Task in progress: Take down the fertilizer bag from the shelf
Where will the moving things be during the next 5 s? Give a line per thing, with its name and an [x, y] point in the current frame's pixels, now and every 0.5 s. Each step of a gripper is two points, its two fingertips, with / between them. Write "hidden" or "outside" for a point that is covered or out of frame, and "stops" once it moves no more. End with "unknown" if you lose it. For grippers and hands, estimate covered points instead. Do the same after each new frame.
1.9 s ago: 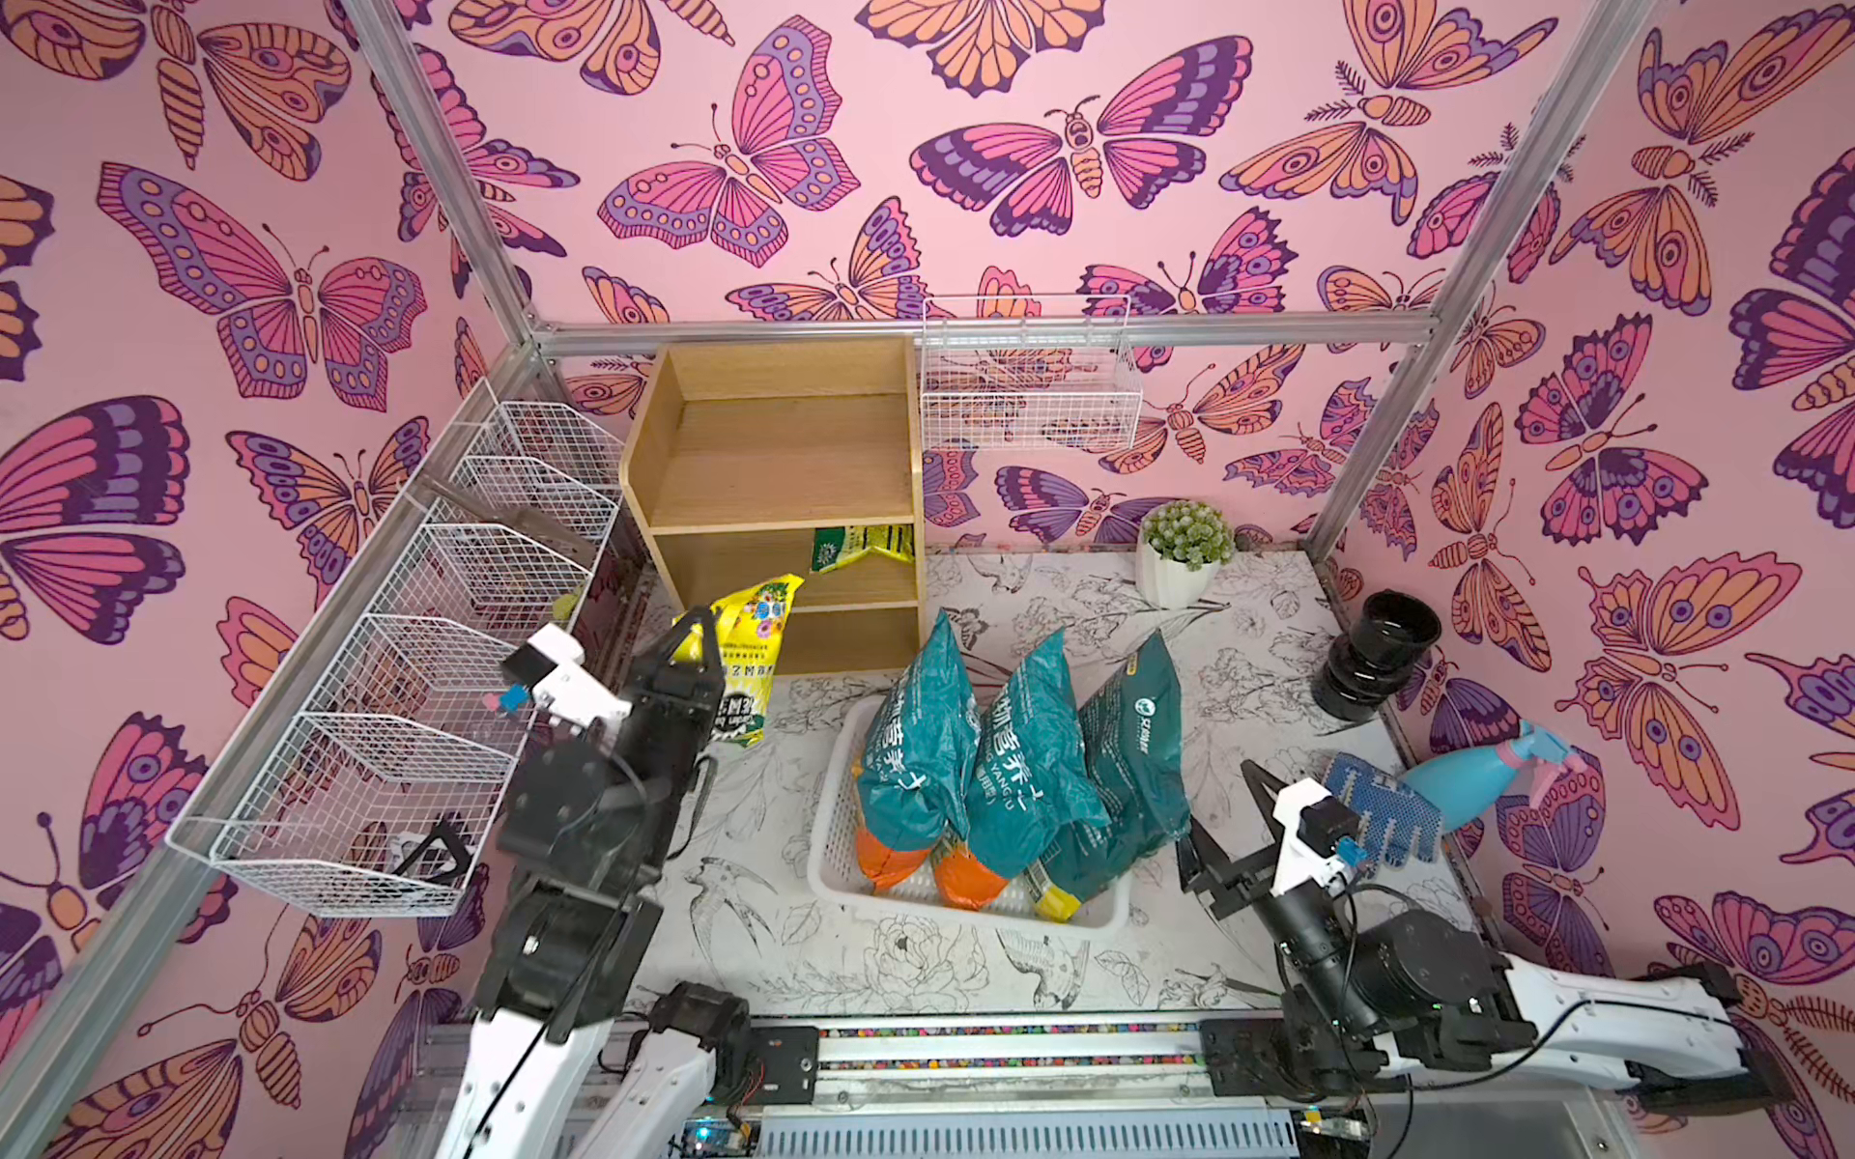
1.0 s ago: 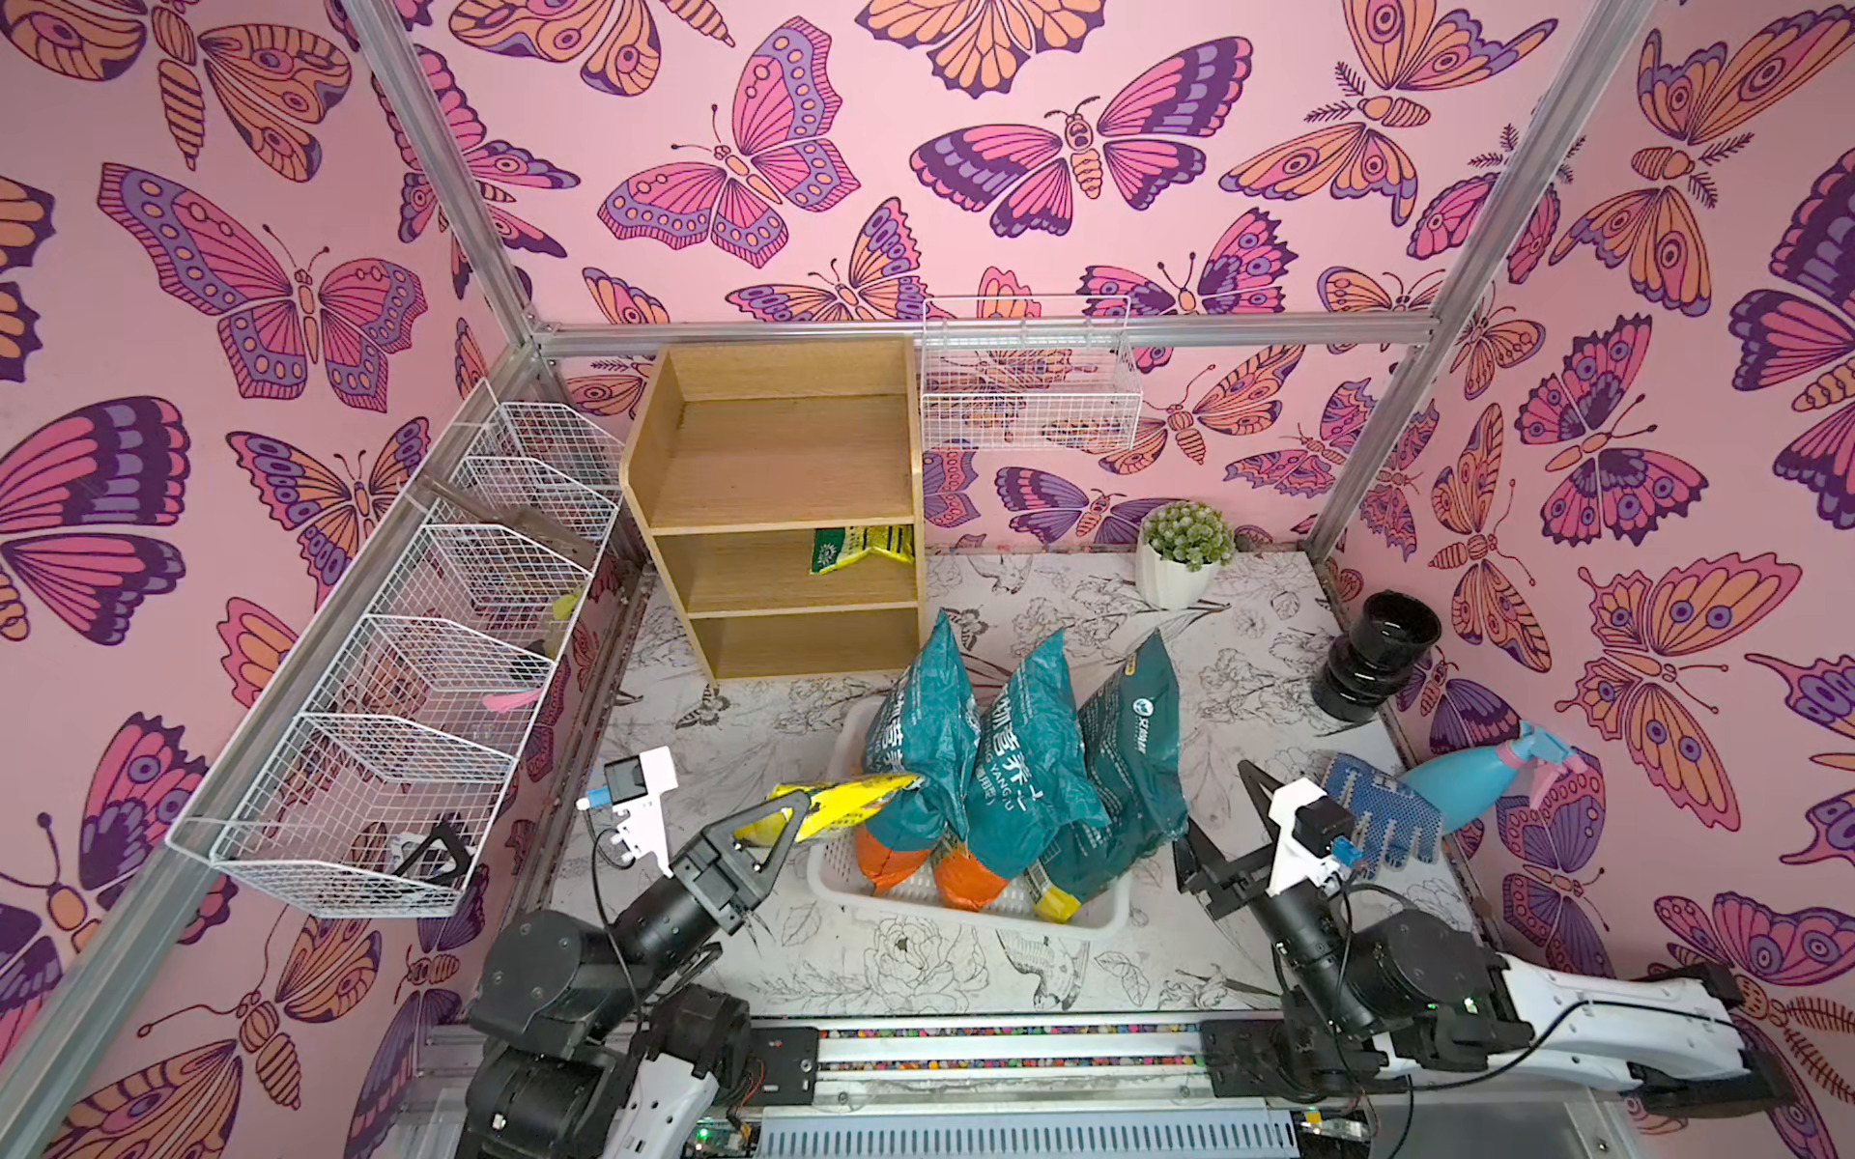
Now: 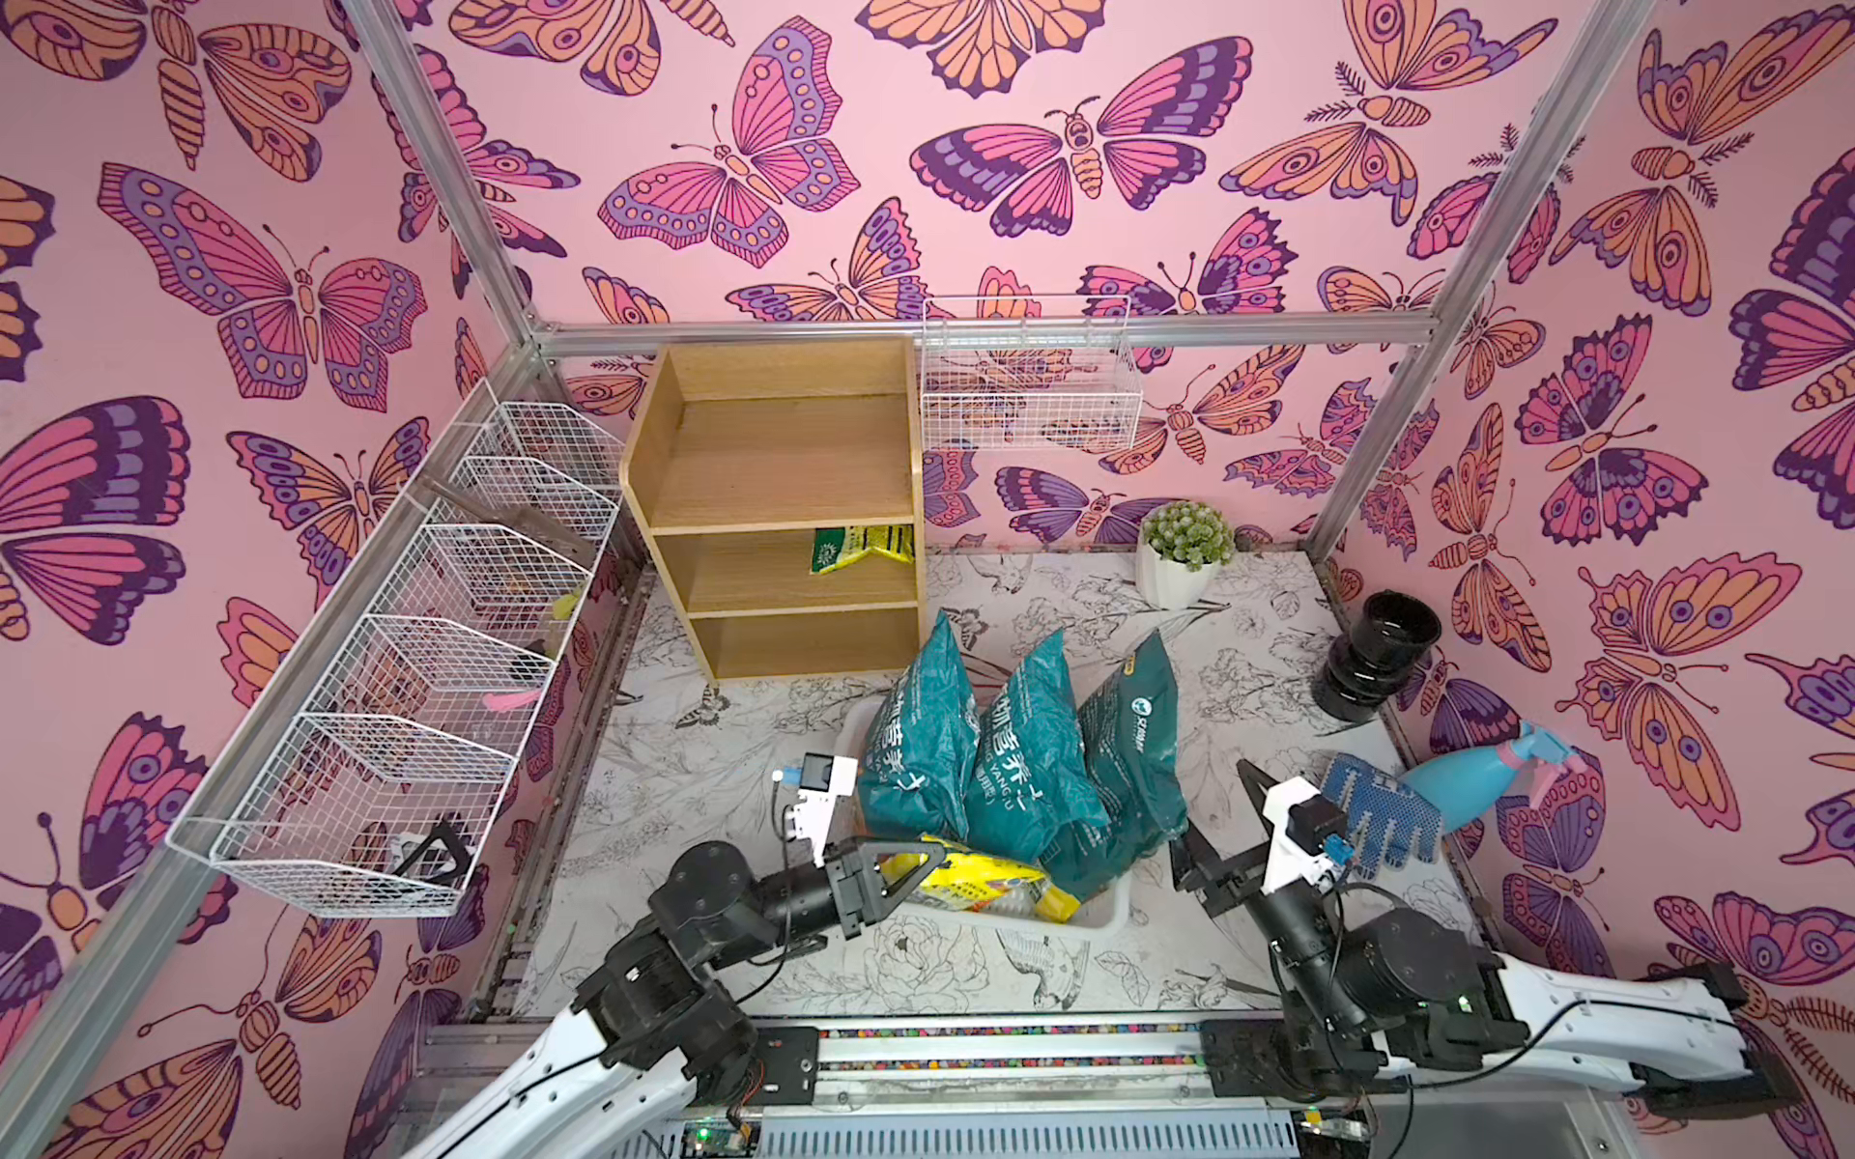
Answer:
yellow fertilizer bag: [959, 878] [934, 870] [916, 866] stops
robot's left gripper: [940, 846]/[941, 846] [923, 825]/[924, 825] [896, 842]/[898, 842] [865, 830]/[905, 852] [785, 774]/[839, 761] [811, 661]/[839, 620] [856, 610]/[865, 566] [879, 590]/[872, 549] [871, 583]/[866, 536] [868, 562]/[868, 519] [870, 550]/[870, 548]

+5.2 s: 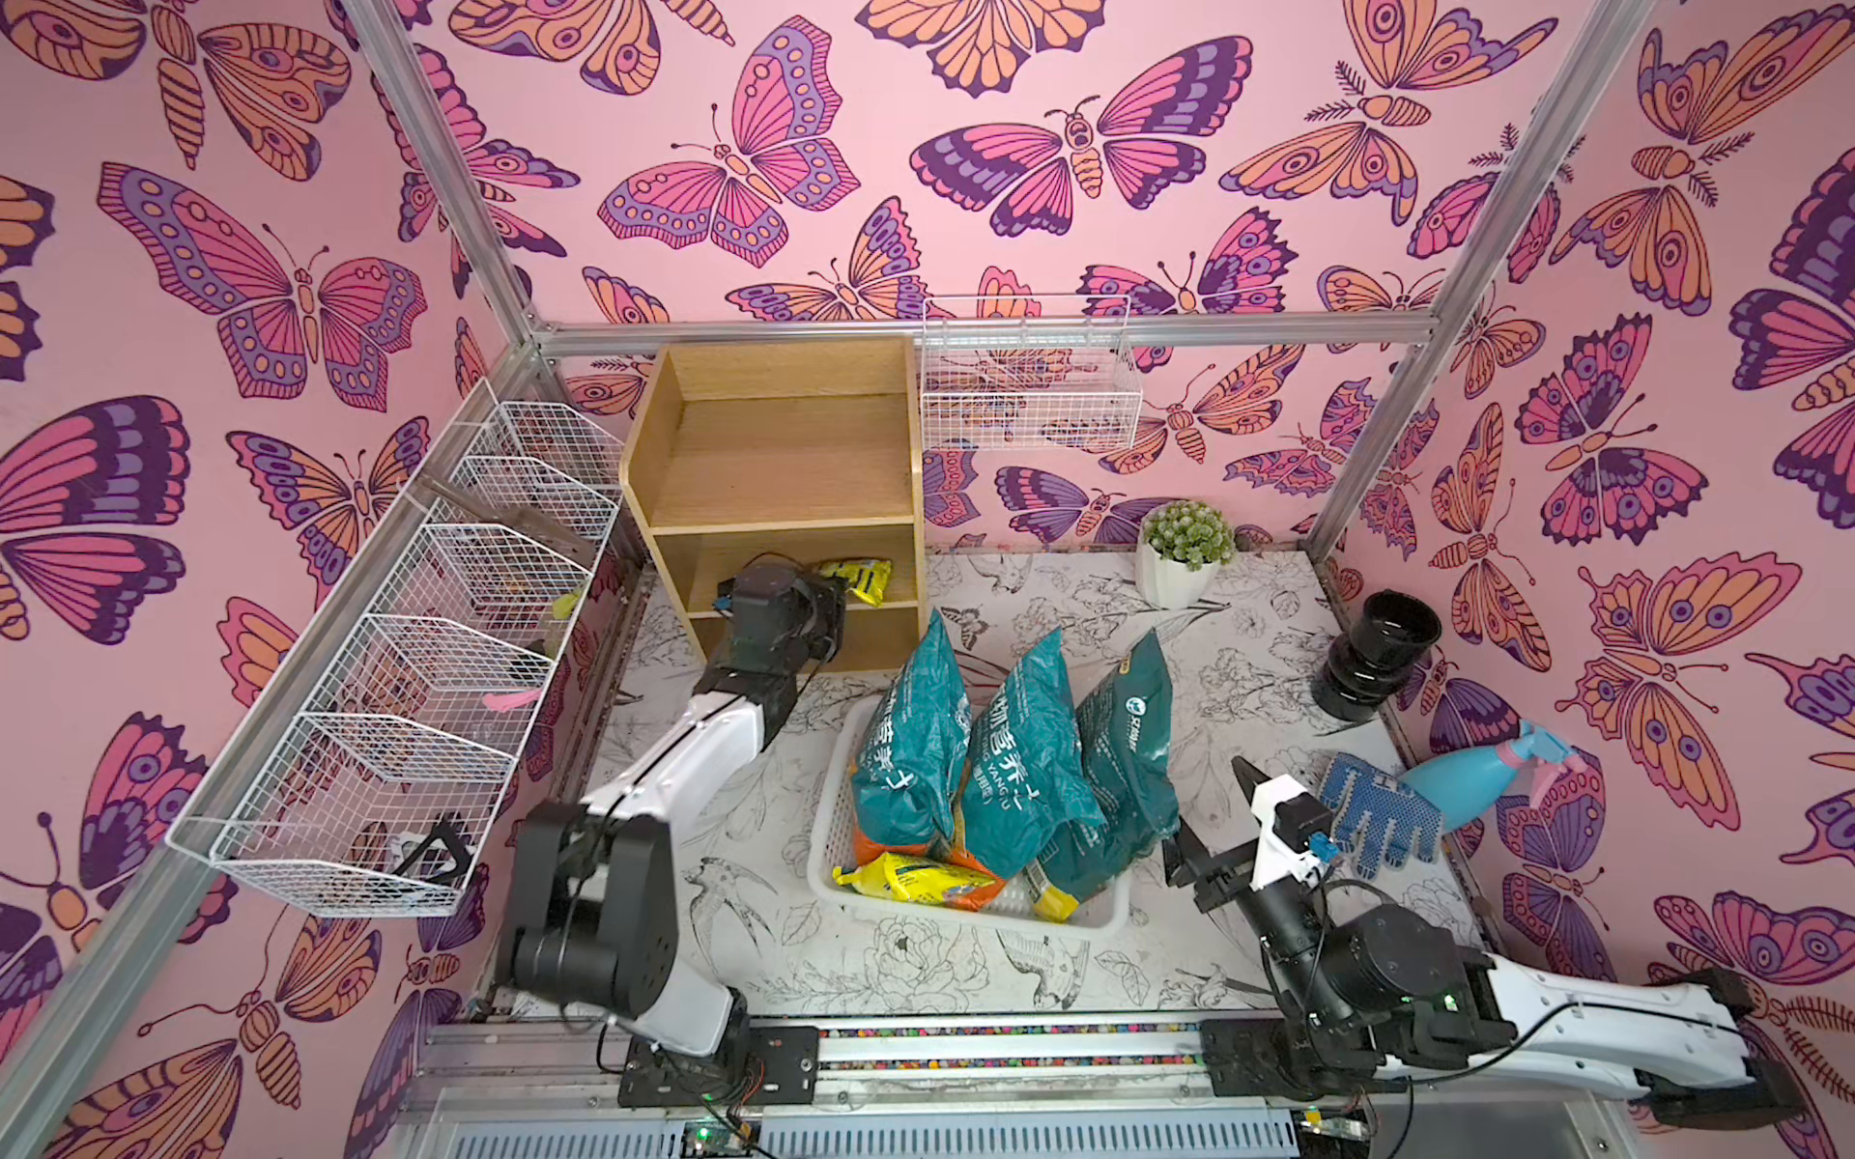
yellow and green fertilizer bag: [835, 579] [774, 647] [804, 743] [845, 761] [929, 738] [989, 750] [997, 760] [992, 765] [983, 776] [1016, 790] [1090, 788]
robot's left gripper: [841, 582]/[841, 580] [730, 643]/[730, 641] [771, 759]/[771, 758] [810, 768]/[809, 767] [1094, 801]/[1096, 801] [926, 737]/[928, 737] [950, 755]/[952, 755] [988, 768]/[990, 767] [987, 775]/[989, 774] [929, 768]/[965, 760] [790, 728]/[852, 724]
robot's right gripper: [1154, 794]/[1231, 762] [1152, 794]/[1229, 762] [1161, 794]/[1238, 762] [1154, 793]/[1232, 761] [1158, 789]/[1239, 757] [1084, 902]/[1141, 828] [1099, 852]/[1167, 785] [1036, 853]/[1056, 785] [1031, 817]/[1042, 782] [1059, 776]/[1062, 766] [1151, 747]/[1155, 737]

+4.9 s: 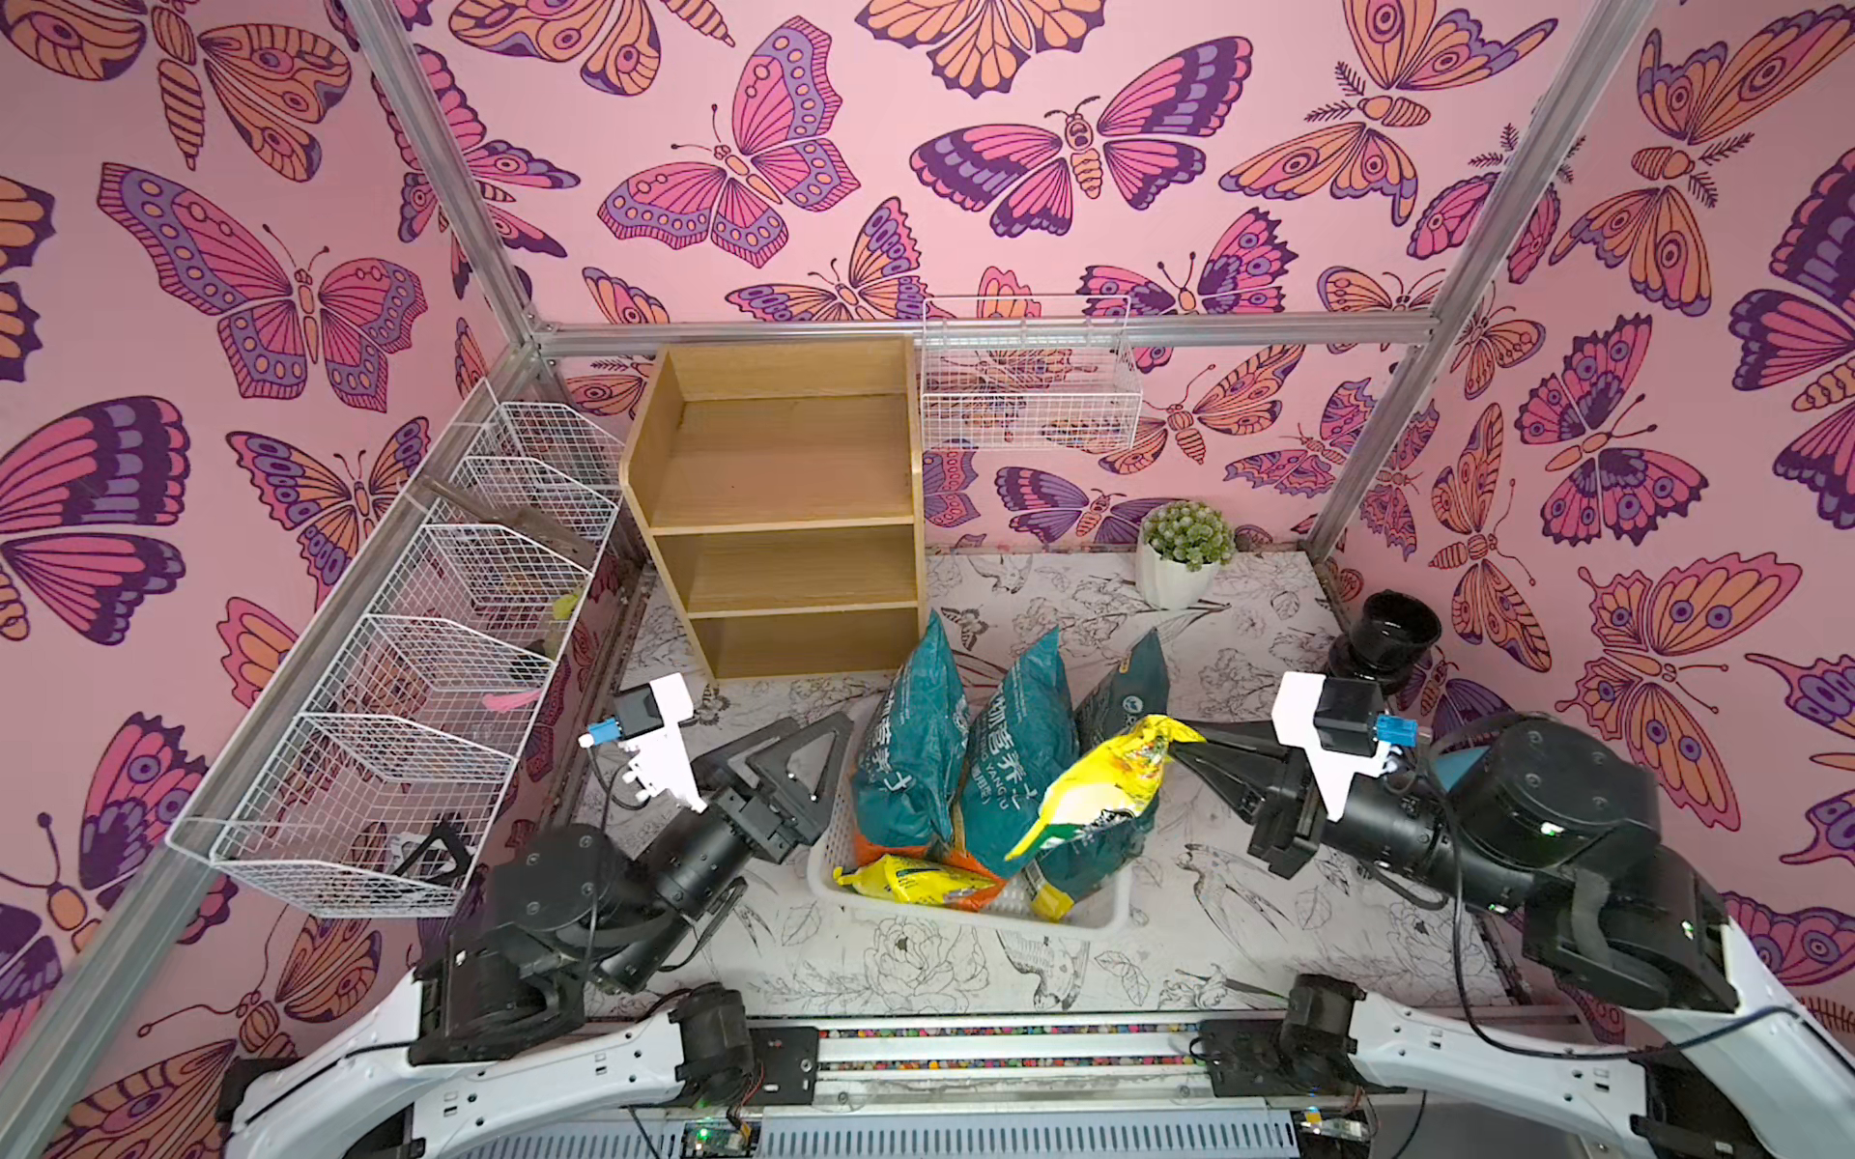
yellow and green fertilizer bag: [1099, 785] [1035, 808] [1023, 820] [1052, 863] [1054, 876] [1052, 887] stops
robot's left gripper: [795, 724]/[849, 720] [745, 759]/[811, 751] [739, 761]/[805, 752] [711, 770]/[766, 761] [714, 772]/[770, 764] [715, 773]/[771, 765] [720, 776]/[775, 767] [706, 769]/[769, 755] [636, 737]/[726, 687] [617, 790]/[685, 733] [688, 727]/[754, 709]
robot's right gripper: [1160, 738]/[1164, 728] [1086, 787]/[1091, 781] [1070, 804]/[1074, 797] [1097, 861]/[1103, 854] [1123, 850]/[1129, 845] [1078, 891]/[1083, 886] [1063, 907]/[1068, 901] [1156, 810]/[1222, 763] [1278, 651]/[1367, 680] [1249, 718]/[1327, 735] [1236, 707]/[1312, 721]

